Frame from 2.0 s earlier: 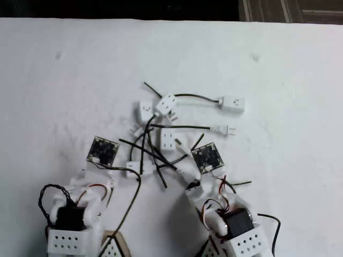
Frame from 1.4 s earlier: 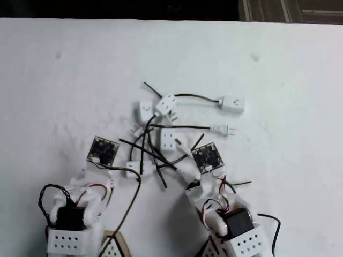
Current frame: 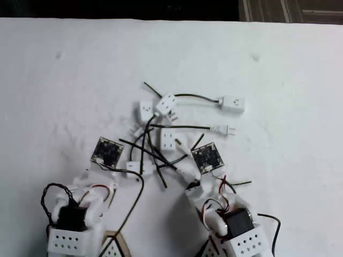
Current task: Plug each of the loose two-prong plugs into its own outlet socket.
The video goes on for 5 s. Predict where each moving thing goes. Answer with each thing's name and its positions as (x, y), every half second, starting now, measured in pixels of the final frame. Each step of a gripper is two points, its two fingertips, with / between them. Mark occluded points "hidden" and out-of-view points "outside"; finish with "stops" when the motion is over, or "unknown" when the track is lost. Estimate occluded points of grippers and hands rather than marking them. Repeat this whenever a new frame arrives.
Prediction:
white two-prong plug with black cord: (182, 173) (182, 173) (182, 173) (182, 173) (182, 173) (182, 173) (182, 173) (182, 173) (182, 173) (177, 173) (178, 167)
left gripper: (108, 168)/(113, 169) (97, 155)/(101, 156) (85, 145)/(89, 144) (79, 135)/(82, 135) (80, 131)/(85, 132) (79, 132)/(89, 134) (68, 133)/(80, 133) (74, 134)/(78, 134) stops
right gripper: (193, 182)/(198, 179) (193, 182)/(198, 179) (193, 182)/(197, 179) (198, 179)/(202, 177) (206, 169)/(211, 167) (205, 155)/(213, 151) (192, 160)/(204, 153) (178, 172)/(193, 163) (180, 179)/(190, 169) (176, 179)/(183, 172) (177, 173)/(184, 166)

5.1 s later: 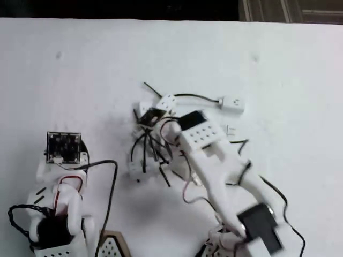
white two-prong plug with black cord: (178, 165) (188, 160) (198, 155) (193, 154) (180, 155) (169, 157) (167, 161) (162, 172) (178, 164) (193, 160) (199, 159)
white outlet socket with black cord: (145, 169) (152, 174) (159, 178) (161, 180) stops
white two-prong plug with black cord: (143, 136) (147, 142) (151, 148) (153, 150) stops
left gripper: (76, 135)/(80, 136) (76, 135)/(80, 136) (76, 135)/(80, 136) (83, 130)/(90, 131) (97, 121)/(106, 122) (112, 117)/(124, 119) (138, 133)/(150, 141) (150, 143)/(160, 152) (111, 126)/(122, 129) (125, 137)/(133, 141) (137, 136)/(146, 144)
right gripper: (177, 171)/(184, 164) (187, 166)/(194, 159) (197, 161)/(203, 155) (191, 160)/(199, 153) (174, 162)/(184, 153) (159, 162)/(171, 152) (151, 155)/(162, 147) (152, 170)/(164, 155) (167, 160)/(180, 154) (185, 157)/(197, 153) (192, 156)/(204, 153)

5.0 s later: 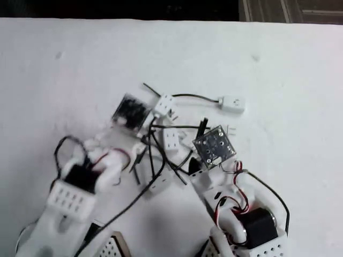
white two-prong plug with black cord: (199, 159) (199, 159) (200, 159) (173, 174) (158, 177) (156, 177) (158, 177) (156, 178) (156, 179) (168, 174) (172, 174)
white outlet socket with black cord: (161, 180) (161, 180) (161, 180) (161, 180) (161, 180) (161, 180) (161, 180) (161, 181) (163, 180) (176, 174) (179, 172)
white outlet socket with black cord: (170, 137) (170, 137) (170, 137) (170, 137) (170, 137) (170, 137) (170, 137) (170, 137) (172, 136) (178, 132) (180, 132)
white two-prong plug with black cord: (190, 145) (190, 145) (190, 145) (190, 145) (190, 145) (190, 145) (190, 145) (190, 145) (192, 144) (201, 139) (203, 138)
white two-prong plug with black cord: (153, 150) (153, 150) (153, 150) (153, 150) (153, 150) (153, 150) (153, 150) (153, 150) (154, 150) (160, 148) (161, 147)
left gripper: (137, 136)/(146, 144) (148, 137)/(159, 147) (137, 123)/(144, 128) (83, 125)/(91, 128) (63, 151)/(72, 151) (65, 153)/(73, 153) stops
right gripper: (192, 156)/(204, 153) (192, 157)/(204, 153) (192, 157)/(204, 153) (162, 172)/(176, 167) (147, 177)/(161, 172) (146, 177)/(159, 172) (147, 175)/(160, 170) (148, 180)/(160, 174) (150, 181)/(162, 175) (163, 175)/(173, 169) (168, 177)/(178, 170)

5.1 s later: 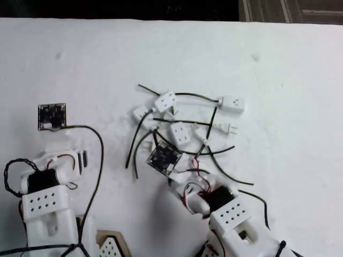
white two-prong plug with black cord: (173, 175) (180, 173) (178, 171) (176, 169) (175, 169) (174, 170) (174, 168) (173, 167) (169, 164) (167, 158) (172, 148)
white outlet socket with black cord: (179, 172) (183, 172) (183, 173) (182, 174) (181, 174) (181, 174) (181, 174) (180, 174) (179, 174) (176, 171) (181, 162)
white two-prong plug with black cord: (203, 138) (203, 138) (203, 138) (203, 138) (203, 138) (203, 138) (203, 138) (203, 138) (204, 141) (211, 154) hidden
right gripper: (169, 178)/(179, 171) (176, 177)/(185, 170) (174, 177)/(183, 170) (172, 176)/(182, 168) (171, 176)/(182, 168) (170, 176)/(181, 168) (173, 176)/(180, 166) (173, 177)/(179, 165) (170, 176)/(177, 163) (165, 170)/(174, 158) (167, 160)/(178, 149)

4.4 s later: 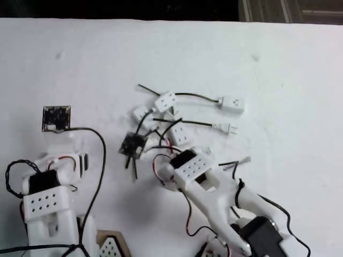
white two-prong plug with black cord: (166, 160) (171, 150) (177, 139) (198, 116) (222, 86) (219, 66) (197, 64) (197, 58) (197, 52) stops
white outlet socket with black cord: (175, 172) (180, 164) (185, 155) hidden hidden hidden (204, 78) (204, 73) (204, 67) stops
white two-prong plug with black cord: (211, 154) hidden hidden hidden (218, 156) (218, 156) (218, 156) (218, 156) (218, 156) hidden hidden
white two-prong plug with black cord: (159, 146) (162, 146) (165, 147) (168, 148) (171, 150) stops
right gripper: (165, 172)/(173, 160) (167, 162)/(177, 151) (169, 152)/(181, 142) (182, 125)/(197, 116) (198, 90)/(216, 84) (202, 69)/(217, 65) (190, 75)/(203, 66) (191, 91)/(206, 82) (191, 107)/(209, 99) (196, 148)/(214, 141) (201, 157)/(219, 155)

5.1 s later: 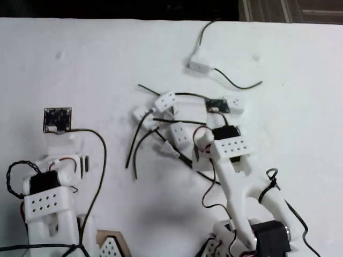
white two-prong plug with black cord: hidden hidden (218, 156) (217, 156) (216, 152) (215, 149) (220, 150) (220, 150) (220, 150) (222, 149) (223, 148)
right gripper: (202, 157)/(220, 156) (204, 145)/(223, 144) (206, 138)/(225, 138) (207, 150)/(225, 149) (210, 149)/(225, 149) (212, 144)/(224, 145) (213, 146)/(226, 142) (211, 154)/(226, 153) (213, 144)/(226, 150) (215, 141)/(228, 149) (217, 138)/(229, 148)

